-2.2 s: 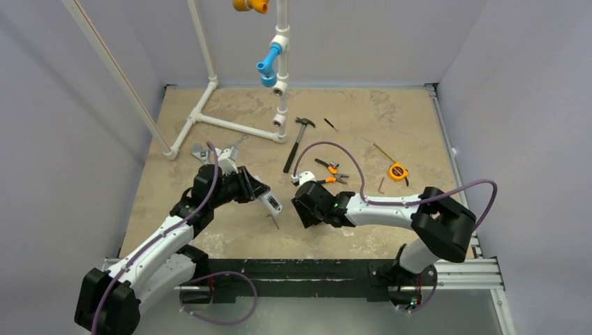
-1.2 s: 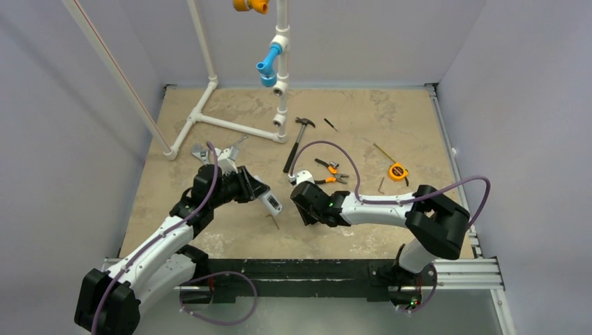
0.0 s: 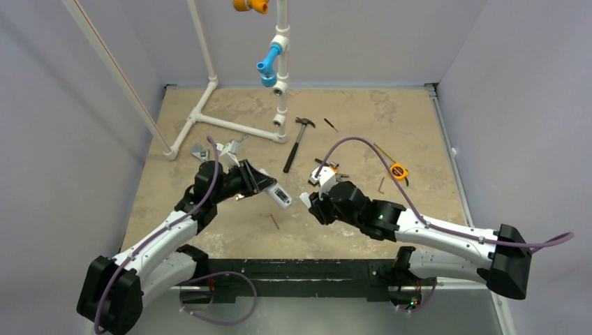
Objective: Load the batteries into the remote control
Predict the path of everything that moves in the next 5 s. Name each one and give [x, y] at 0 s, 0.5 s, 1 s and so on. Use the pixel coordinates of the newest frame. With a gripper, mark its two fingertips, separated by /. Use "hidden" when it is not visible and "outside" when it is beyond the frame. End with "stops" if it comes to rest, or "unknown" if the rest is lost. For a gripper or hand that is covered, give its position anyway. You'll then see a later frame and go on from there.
white remote control: [275, 188] [288, 194] stops
white battery cover: [306, 200] [304, 199] [300, 201] [296, 201] stops
robot's left gripper: [272, 180]/[275, 180] [285, 185]/[288, 185] stops
robot's right gripper: [310, 209]/[315, 204] [310, 207]/[314, 201] [305, 208]/[309, 203] [302, 209]/[306, 203] stops

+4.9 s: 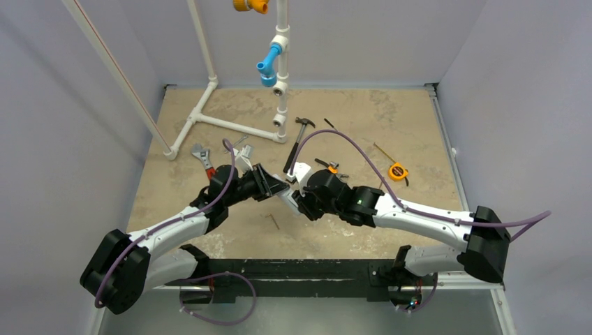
white battery cover: [293, 201] [293, 201] [294, 201] [295, 202] [298, 202] [300, 202] [302, 202] [302, 199] [301, 192] stops
robot's left gripper: [286, 186]/[288, 185] [285, 186]/[288, 185] [288, 187]/[290, 186] [289, 187]/[291, 186] [290, 186]/[293, 185] [292, 187]/[294, 185] [292, 186]/[294, 185] [291, 182]/[292, 180] [289, 176]/[290, 174] stops
robot's right gripper: [300, 208]/[304, 203] [298, 208]/[302, 203] [299, 209]/[303, 203] [300, 208]/[304, 202] [298, 207]/[306, 198] [295, 203]/[307, 189] [301, 185]/[321, 178] [314, 183]/[324, 184] [307, 185]/[315, 186] [304, 188]/[311, 189] [304, 188]/[309, 189]

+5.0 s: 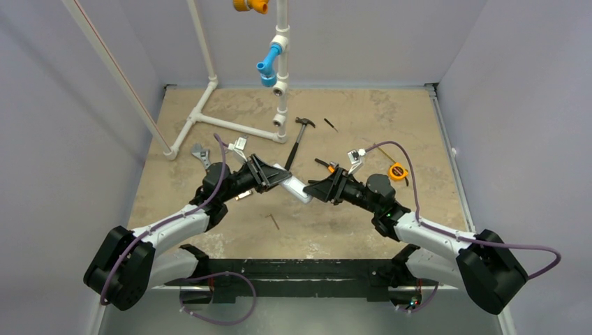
white remote control: [292, 183] [292, 183] [293, 183] [293, 183] [293, 182] [293, 181] [293, 181] [294, 180] [301, 178] [314, 185] [314, 194]
robot's left gripper: [289, 175]/[291, 173] [289, 175]/[290, 173] [289, 174]/[290, 172] [289, 174]/[290, 172] [289, 173]/[291, 171] [290, 172]/[291, 170] [291, 171]/[292, 170] [291, 171]/[292, 169] [290, 173]/[295, 167] [273, 167]/[286, 167] [270, 171]/[285, 171]
robot's right gripper: [304, 188]/[309, 189] [303, 187]/[307, 188] [301, 183]/[306, 184] [298, 181]/[300, 182] [298, 183]/[299, 184] [297, 184]/[298, 185] [297, 185]/[297, 186] [297, 185]/[297, 186] [304, 184]/[305, 183] [317, 188]/[322, 186] [315, 201]/[320, 197]

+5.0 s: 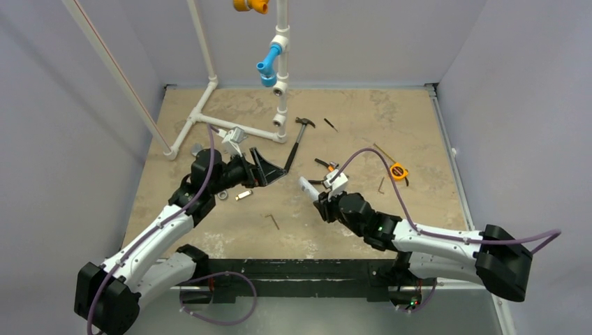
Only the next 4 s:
white remote control: [314, 195] [310, 203] [306, 211] [302, 213] stops
robot's left gripper: [270, 172]/[285, 171] [270, 171]/[285, 170] [271, 172]/[285, 170] [271, 172]/[284, 169] [268, 169]/[282, 166] [257, 173]/[274, 167] [252, 175]/[271, 169] [246, 177]/[266, 173] [242, 177]/[264, 173]
robot's right gripper: [315, 201]/[320, 198] [313, 210]/[318, 206] [309, 215]/[313, 211] [304, 217]/[311, 210] [294, 221]/[310, 208] [296, 226]/[315, 209] [311, 191]/[331, 186] [329, 185]/[350, 185] [334, 187]/[356, 185]

